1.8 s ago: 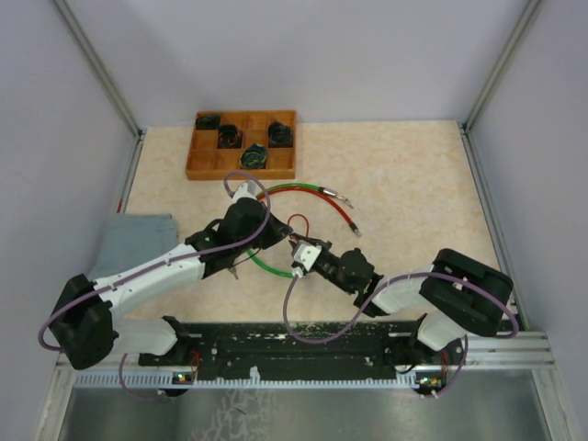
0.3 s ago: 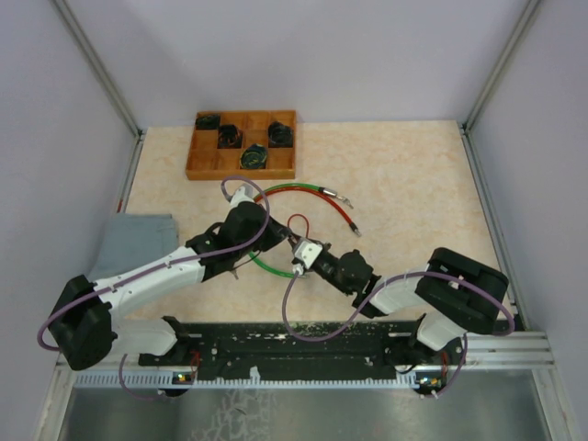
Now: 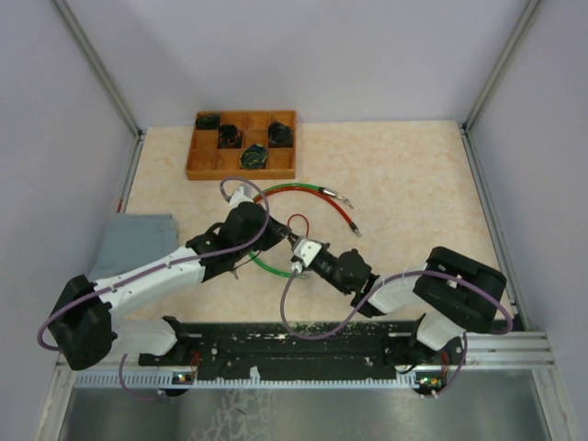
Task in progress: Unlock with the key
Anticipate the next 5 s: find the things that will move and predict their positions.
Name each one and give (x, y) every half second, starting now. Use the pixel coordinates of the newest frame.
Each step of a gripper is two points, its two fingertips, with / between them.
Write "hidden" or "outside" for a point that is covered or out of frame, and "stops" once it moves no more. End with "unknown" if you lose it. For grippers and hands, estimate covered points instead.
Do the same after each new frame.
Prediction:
small silver key: (290, 234) (290, 233) (293, 231) (288, 239) (289, 240) (289, 241) (287, 241) (287, 240) (288, 244) (290, 248) (290, 250)
robot's left gripper: (290, 229)/(290, 229) (282, 233)/(289, 228) (267, 227)/(281, 225) (274, 218)/(282, 222) (285, 227)/(288, 231) (286, 228)/(288, 230) (285, 231)/(285, 231) (282, 228)/(282, 228) (287, 235)/(287, 235) (289, 240)/(289, 240) (291, 243)/(291, 243)
robot's right gripper: (288, 236)/(289, 234) (288, 233)/(289, 232) (294, 229)/(294, 229) (289, 240)/(290, 239) (291, 237)/(291, 237) (290, 237)/(290, 236) (288, 237)/(288, 237) (296, 233)/(299, 227) (294, 245)/(295, 236) (291, 249)/(291, 243) (291, 249)/(291, 245)

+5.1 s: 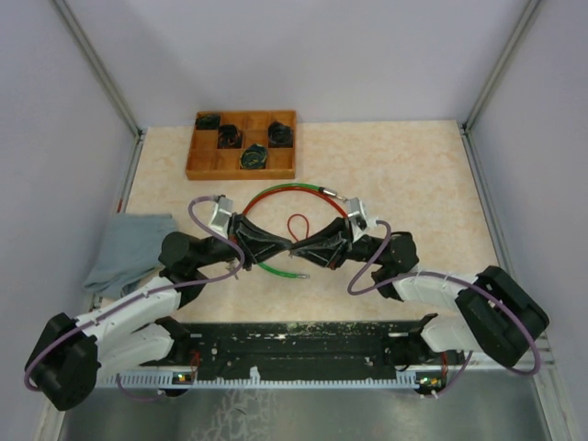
small silver key: (290, 250) (289, 248) (289, 247) (289, 247) (290, 247) (289, 244) (290, 246) (290, 244) (295, 241) (308, 242) (326, 245)
robot's left gripper: (292, 243)/(292, 243) (293, 243)/(293, 243) (292, 238)/(292, 238) (290, 238)/(290, 238) (288, 237)/(288, 237) (288, 235)/(288, 235) (289, 236)/(289, 236) (288, 236)/(288, 236) (279, 222)/(287, 232) (275, 222)/(293, 224) (283, 237)/(305, 237)
robot's right gripper: (291, 248)/(291, 245) (290, 248)/(290, 244) (289, 243)/(289, 241) (289, 242)/(289, 241) (291, 245)/(291, 240) (289, 242)/(289, 237) (287, 243)/(287, 239) (287, 241)/(287, 240) (293, 238)/(294, 237) (313, 244)/(314, 244) (333, 247)/(334, 247)

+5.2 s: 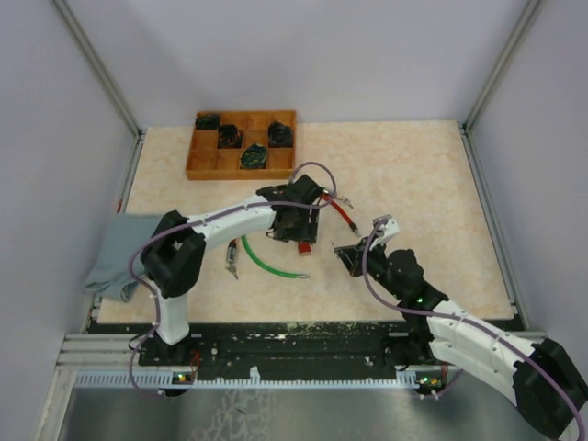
small red cable padlock: (300, 235) (300, 235) (295, 232) (290, 228) (291, 226) (293, 225) stops
small silver key: (334, 246) (334, 244) (325, 247) (315, 250) (307, 252) stops
robot's left gripper: (289, 241)/(311, 242) (292, 247)/(310, 250) (295, 247)/(305, 248) (286, 241)/(296, 238) (292, 239)/(300, 234) (295, 241)/(303, 236) stops
robot's right gripper: (337, 248)/(338, 248) (338, 246)/(339, 246) (334, 251)/(335, 251) (318, 256)/(318, 256) (307, 255)/(308, 255) (304, 252)/(304, 252) stops

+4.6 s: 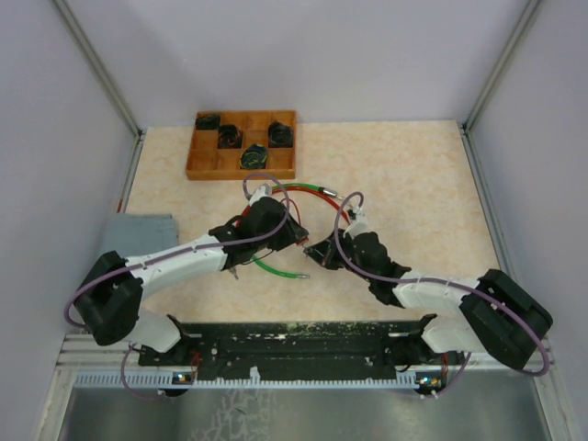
small red cable padlock: (295, 223) (296, 226) (297, 228) (295, 228) (291, 226) (291, 225) (293, 225) (287, 227) (284, 227) (280, 228) (278, 228)
robot's left gripper: (298, 238)/(307, 233) (298, 239)/(307, 235) (299, 241)/(308, 236) (299, 244)/(307, 239) (294, 238)/(301, 232) (295, 238)/(303, 232) (297, 238)/(305, 232) (296, 241)/(302, 236) (294, 241)/(298, 239) (292, 241)/(295, 241) (288, 238)/(291, 239)
robot's right gripper: (306, 249)/(306, 249) (307, 249)/(308, 249) (306, 246)/(307, 246) (306, 248)/(306, 248) (305, 247)/(310, 246) (303, 249)/(307, 248) (303, 244)/(305, 244) (303, 245)/(304, 245) (298, 248)/(299, 248) (297, 248)/(297, 249) (307, 235)/(310, 234)

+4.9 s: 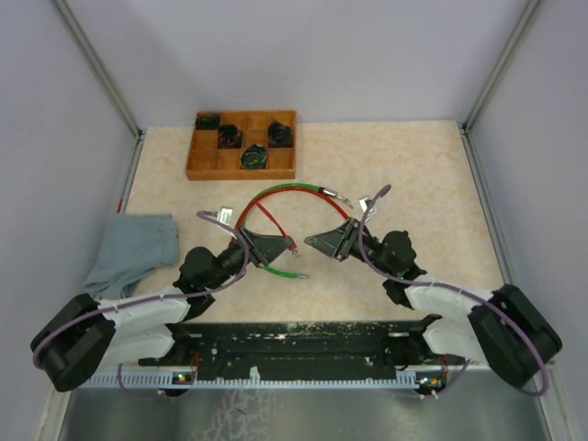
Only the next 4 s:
small red cable padlock: (277, 228) (284, 232) (290, 236) (297, 241) (298, 229) (299, 218) (289, 224) (283, 226) (283, 226)
small silver key: (296, 254) (299, 259) (302, 265) (305, 272) (300, 267) (295, 261) (283, 261) (277, 261) (276, 261)
robot's left gripper: (289, 237)/(291, 238) (296, 245)/(299, 248) (300, 251)/(303, 254) (305, 255)/(308, 258) (299, 257)/(305, 260) (293, 246)/(302, 248) (278, 246)/(288, 248) (261, 235)/(285, 238) (216, 224)/(244, 214)
robot's right gripper: (306, 238)/(308, 238) (301, 231)/(307, 228) (291, 244)/(294, 241) (293, 236)/(294, 236) (307, 210)/(310, 209) (339, 216)/(349, 214) (365, 215)/(381, 215) (381, 221)/(403, 223) (388, 223)/(417, 225)

